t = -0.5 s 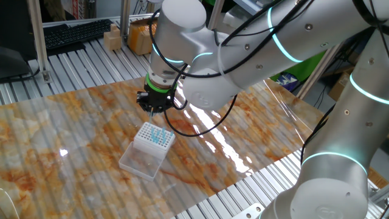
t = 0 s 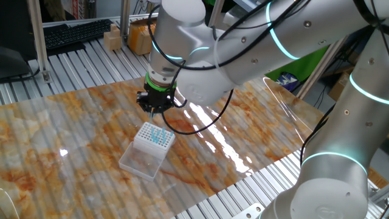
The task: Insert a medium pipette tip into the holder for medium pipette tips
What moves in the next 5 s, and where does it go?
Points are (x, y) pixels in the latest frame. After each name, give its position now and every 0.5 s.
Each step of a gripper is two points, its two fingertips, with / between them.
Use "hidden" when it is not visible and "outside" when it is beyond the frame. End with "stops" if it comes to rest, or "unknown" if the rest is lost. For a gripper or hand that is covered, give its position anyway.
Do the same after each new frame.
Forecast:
blue pipette tip: (151, 114) (151, 116) (151, 117) (151, 119) (151, 120) (150, 122) (150, 123) stops
gripper: (149, 116)/(151, 116) (149, 117)/(151, 117) (149, 118)/(151, 118) (149, 119)/(152, 119) (147, 119)/(156, 120) (147, 119)/(156, 120) (146, 119)/(155, 120) (146, 119)/(155, 120) (147, 117)/(158, 118) (158, 108)/(159, 108) (164, 107)/(164, 107)

